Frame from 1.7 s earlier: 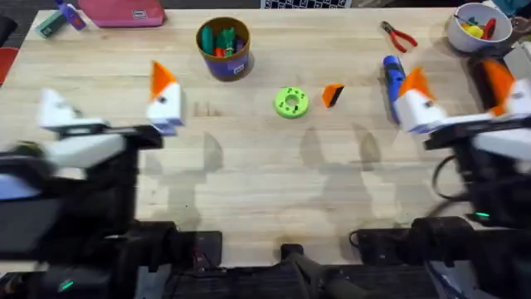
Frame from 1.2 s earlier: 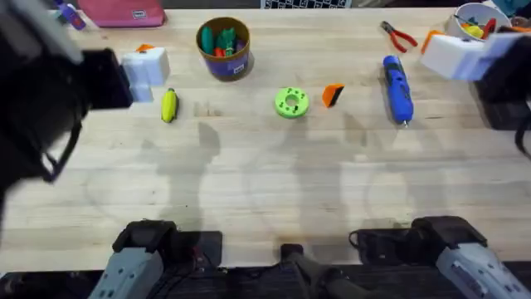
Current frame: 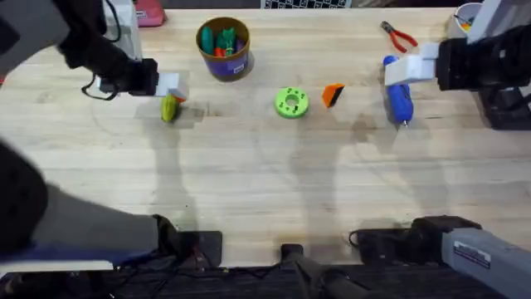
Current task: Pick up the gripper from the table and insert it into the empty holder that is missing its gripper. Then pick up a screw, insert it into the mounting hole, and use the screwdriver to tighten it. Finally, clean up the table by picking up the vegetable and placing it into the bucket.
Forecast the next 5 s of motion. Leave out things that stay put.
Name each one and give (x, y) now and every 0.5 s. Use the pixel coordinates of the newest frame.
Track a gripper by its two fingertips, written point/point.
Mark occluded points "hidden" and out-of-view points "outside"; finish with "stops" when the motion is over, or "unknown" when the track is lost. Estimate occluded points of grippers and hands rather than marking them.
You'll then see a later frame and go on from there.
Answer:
left gripper: (106, 90)/(178, 101) (125, 93)/(181, 103) (148, 89)/(167, 100) (132, 62)/(165, 76) (92, 43)/(175, 59) (66, 41)/(174, 58) (57, 55)/(169, 71) (72, 50)/(181, 64) (100, 51)/(201, 67) (125, 66)/(220, 86) (152, 81)/(239, 109)

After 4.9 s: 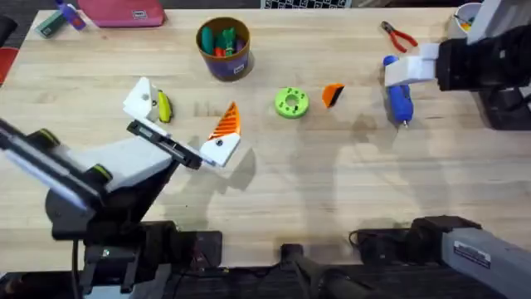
left gripper: (145, 78)/(235, 102) (181, 94)/(256, 135) (197, 105)/(262, 152) (212, 116)/(269, 169) stops
right gripper: (397, 80)/(456, 80) (397, 80)/(456, 80) (397, 80)/(456, 80) (397, 80)/(456, 80) (397, 80)/(456, 80) (397, 80)/(456, 80) (384, 89)/(440, 85) (368, 91)/(418, 83) (334, 90)/(376, 81) (322, 93)/(356, 85) (327, 92)/(345, 89)

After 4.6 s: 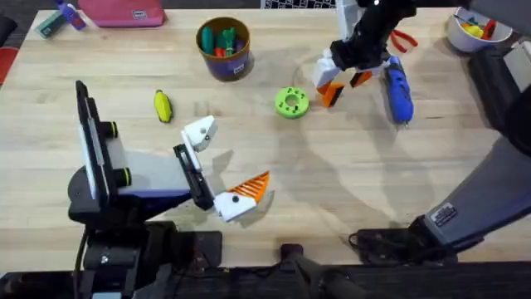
orange gripper finger part: (333, 95) (332, 95) (333, 86) (316, 50) (294, 38) (273, 68) (248, 110) (232, 133) (228, 132) (225, 130) (220, 130)
right gripper: (321, 93)/(353, 86) (328, 92)/(343, 90) (334, 80)/(341, 82) (319, 43)/(326, 51) (299, 34)/(307, 46) (280, 66)/(289, 76) (258, 106)/(265, 114) (242, 127)/(248, 134) (238, 125)/(245, 132) (233, 122)/(241, 130) (227, 121)/(236, 129)

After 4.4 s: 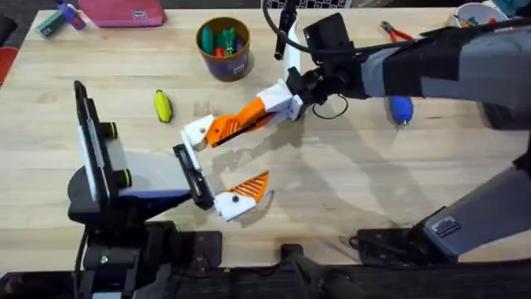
orange gripper finger part: (226, 130) (221, 130) (216, 129) (212, 129) (213, 130) stops
left gripper: (212, 115)/(269, 170) (211, 114)/(268, 169) (209, 113)/(267, 167) (207, 112)/(266, 165) (209, 113)/(267, 166) (210, 114)/(268, 168) (211, 115)/(268, 168) (237, 123)/(269, 169) (244, 126)/(269, 169) stops
right gripper: (234, 122)/(242, 130) (228, 121)/(237, 129) (223, 120)/(232, 128) (217, 119)/(227, 127) (219, 120)/(228, 129) (220, 122)/(229, 131) (219, 121)/(229, 131) (218, 115)/(237, 129) (256, 98)/(288, 108) (286, 90)/(329, 88) (288, 97)/(334, 87)

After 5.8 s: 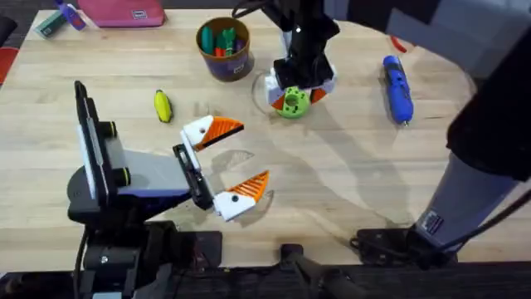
small black screw: (296, 107) (296, 107) (296, 107) (296, 107) (296, 109) (296, 109) (299, 59) hidden hidden hidden hidden
right gripper: (280, 110)/(312, 103) (285, 109)/(309, 105) (287, 111)/(306, 108) (290, 112)/(303, 111) (294, 113)/(298, 112) (294, 113)/(298, 112) (295, 61)/(300, 60) (260, 86)/(265, 86) (224, 111)/(229, 112) (211, 122)/(216, 123) (204, 130)/(209, 130)

